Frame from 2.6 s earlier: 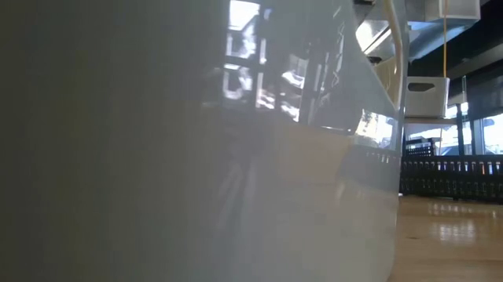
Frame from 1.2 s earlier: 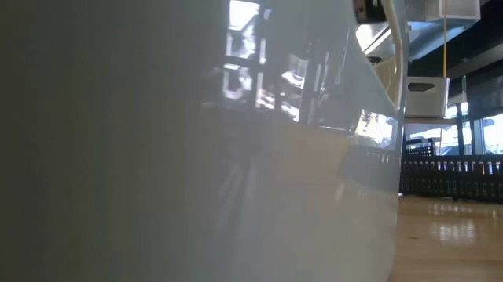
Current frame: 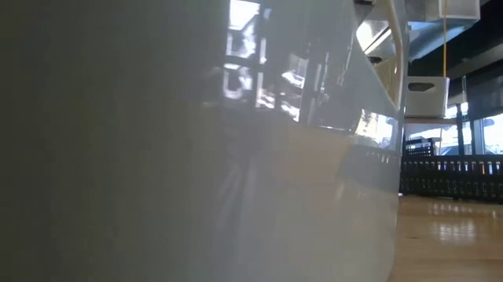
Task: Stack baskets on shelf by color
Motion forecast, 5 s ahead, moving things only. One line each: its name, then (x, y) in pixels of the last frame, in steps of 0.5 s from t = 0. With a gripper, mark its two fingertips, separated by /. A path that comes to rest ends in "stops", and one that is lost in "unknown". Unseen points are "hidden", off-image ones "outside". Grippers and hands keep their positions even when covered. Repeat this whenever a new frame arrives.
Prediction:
white plastic basket with cut-out handles: (196, 129) (196, 129) (196, 129) (195, 126) (190, 118) (203, 96) (244, 54) (284, 11) (297, 2) hidden hidden

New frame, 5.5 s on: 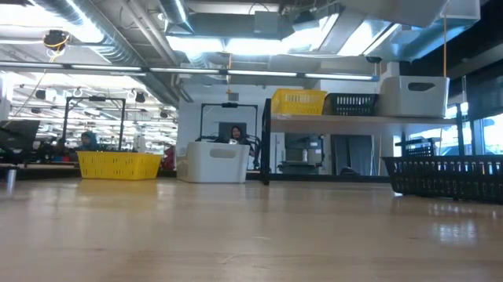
white plastic basket with cut-out handles: (393, 5) (398, 18) (404, 30) (403, 46) (403, 57) (404, 61) (405, 62) stops
right gripper: outside outside (413, 23)/(417, 24) (411, 36)/(415, 37) (411, 47)/(415, 48) (412, 50)/(416, 51) stops

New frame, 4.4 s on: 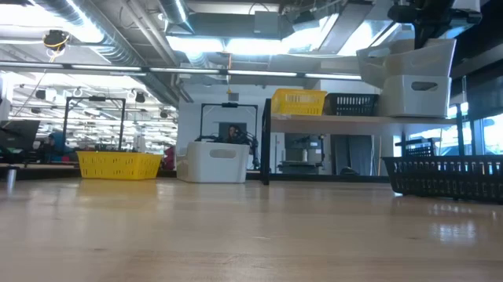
white plastic basket with cut-out handles: (406, 64) (407, 64) (407, 65) (405, 65) (404, 68) (403, 74) (402, 80) stops
right gripper: (415, 51)/(419, 52) (415, 51)/(419, 52) (413, 51)/(417, 52) (410, 52)/(413, 52) (408, 51)/(412, 52) (405, 50)/(411, 51) (403, 49)/(409, 51) (403, 36)/(409, 39) (410, 22)/(415, 27) (413, 28)/(420, 34) (401, 43)/(408, 46)

